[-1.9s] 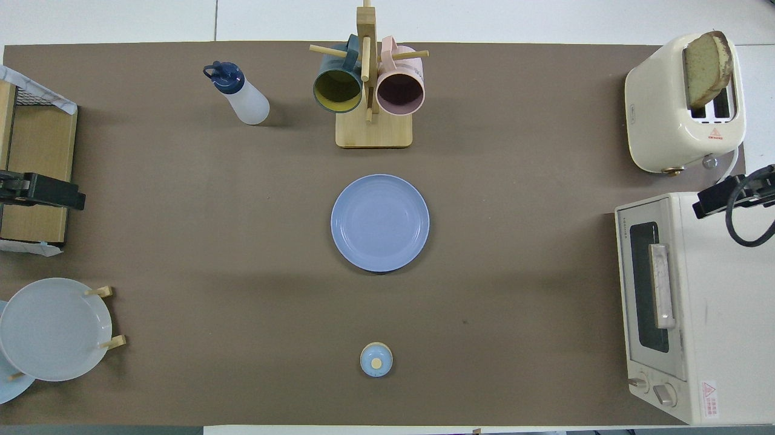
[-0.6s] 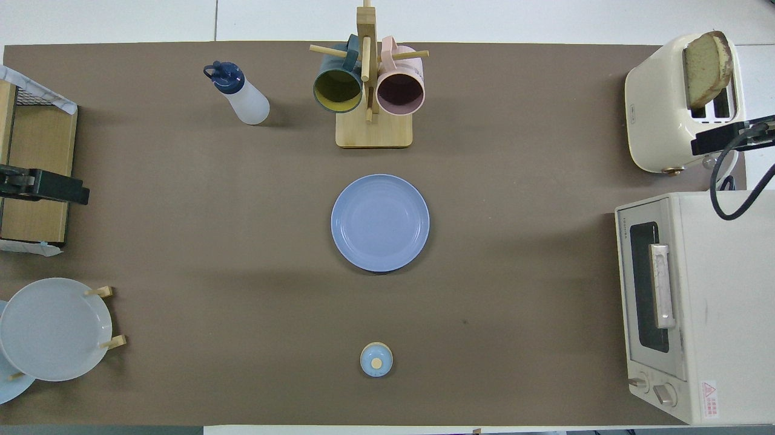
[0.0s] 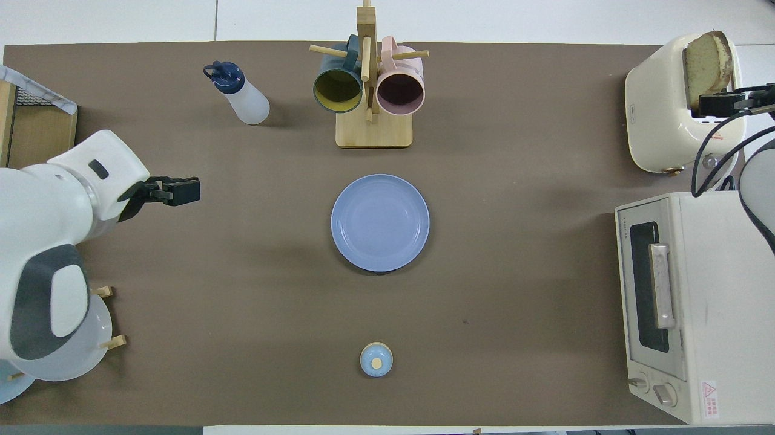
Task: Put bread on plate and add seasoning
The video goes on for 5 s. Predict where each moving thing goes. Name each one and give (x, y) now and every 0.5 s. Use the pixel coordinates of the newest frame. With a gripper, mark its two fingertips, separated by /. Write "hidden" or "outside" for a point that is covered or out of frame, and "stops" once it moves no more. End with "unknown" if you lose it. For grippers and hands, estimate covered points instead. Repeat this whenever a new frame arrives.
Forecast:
slice of bread: (707, 70) (707, 70) (708, 70) (698, 75) (635, 107) (501, 158) (415, 191) (371, 211) (375, 221) (378, 224) (392, 224)
robot's left gripper: (190, 180)/(135, 175) (237, 176)/(190, 170) (270, 158)/(228, 155) (266, 137)/(223, 135) (268, 120)/(225, 118) (263, 108)/(220, 107) (265, 98)/(221, 96) (264, 95)/(220, 93) (266, 95)/(223, 94) (261, 94)/(229, 94) (244, 86)/(219, 86)
robot's right gripper: (769, 88)/(705, 99) (754, 68)/(698, 76) (732, 67)/(714, 69) (730, 71)/(723, 72) (666, 95)/(662, 95) (507, 142)/(503, 142) (405, 184)/(401, 184) (379, 208)/(376, 208) (386, 224)/(383, 224) (416, 219)/(382, 220) (450, 201)/(402, 200)

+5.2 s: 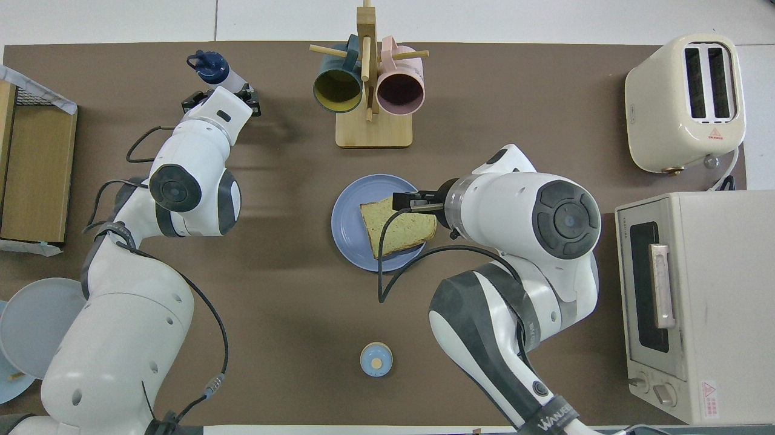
seasoning bottle with blue cap: (225, 85) (218, 92) (223, 164) (265, 214) (287, 240) (297, 259) stops
robot's left gripper: (245, 81)/(223, 80) (231, 109)/(209, 97) (221, 188)/(210, 165) (275, 248)/(271, 222) (285, 271)/(284, 245) stops
robot's right gripper: (450, 202)/(402, 202) (453, 220)/(403, 222) (440, 235)/(387, 233) (405, 246)/(352, 232) (362, 256)/(332, 250) (341, 243)/(319, 238) (338, 242)/(317, 238) (334, 242)/(323, 240) stops

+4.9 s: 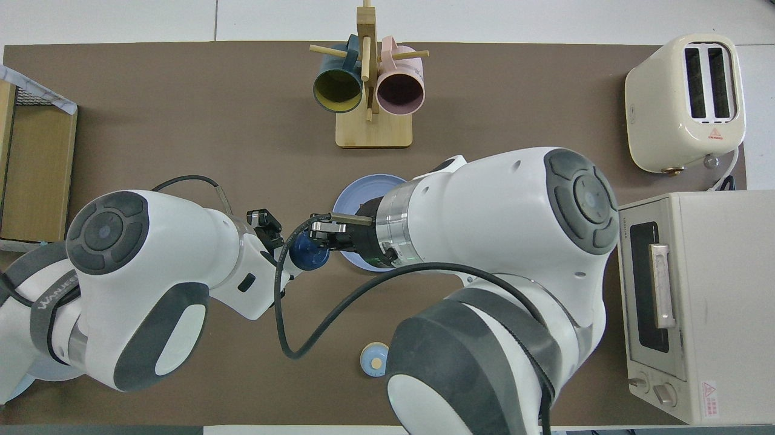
seasoning bottle with blue cap: (294, 256) (292, 250) (291, 245) (291, 248) (292, 251) (304, 241) (318, 230) (323, 226) (321, 223) (321, 220) (328, 218)
robot's left gripper: (286, 274)/(285, 247) (285, 270)/(283, 243) (284, 268)/(281, 242) (288, 274)/(286, 247) (277, 265)/(274, 239) (273, 245)/(268, 218) (293, 246)/(289, 220) (298, 240)/(298, 214) (296, 229)/(298, 204) (303, 214)/(309, 191) (292, 209)/(300, 186)
robot's right gripper: (331, 242)/(323, 240) (327, 227)/(320, 225) (328, 223)/(321, 220) (338, 203)/(333, 200) (389, 206)/(348, 189) (559, 182)/(502, 179) (675, 186)/(610, 182) (694, 193)/(630, 194) (703, 205)/(640, 206) stops

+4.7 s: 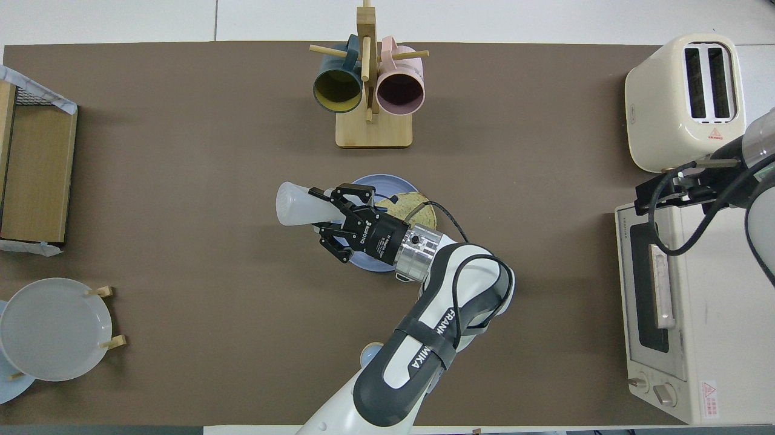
seasoning bottle with blue cap: (325, 213) (331, 222) (320, 221) (298, 209) (310, 215) (306, 211) (289, 199) (269, 187) (256, 144) (259, 104) (239, 98)
robot's left gripper: (298, 211)/(305, 189) (295, 211)/(304, 188) (309, 230)/(320, 208) (267, 207)/(276, 184) (298, 221)/(310, 200) (277, 208)/(287, 186) (264, 203)/(270, 180) (244, 191)/(235, 167) (241, 159)/(220, 139) (272, 122)/(247, 113) (255, 104)/(230, 101)
robot's right gripper: (704, 207)/(640, 208) (706, 207)/(642, 208) (708, 207)/(644, 207) (709, 207)/(645, 207) (711, 206)/(647, 207) (729, 203)/(665, 202) stops

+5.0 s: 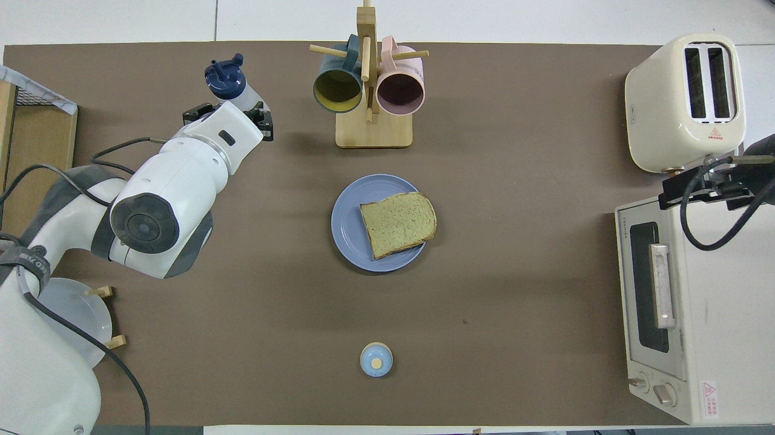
robot's left gripper: (255, 104)/(230, 101) (256, 105)/(233, 102) (255, 105)/(234, 102) (256, 109)/(236, 106) (258, 112)/(219, 106) (254, 112)/(211, 107) (282, 156)/(237, 148) (300, 172)/(252, 165) (253, 167)/(195, 155) (103, 184)/(42, 166) (77, 188)/(16, 172)

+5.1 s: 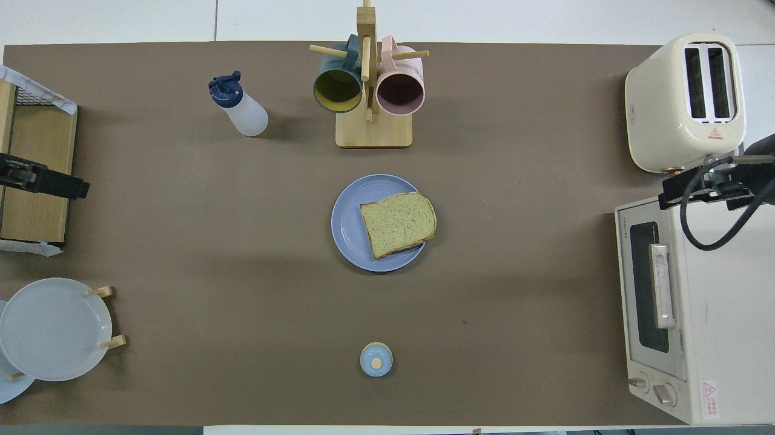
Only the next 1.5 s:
robot's left gripper: (79, 188)/(17, 171) (71, 184)/(6, 172) (69, 204)/(1, 197) (67, 204)/outside

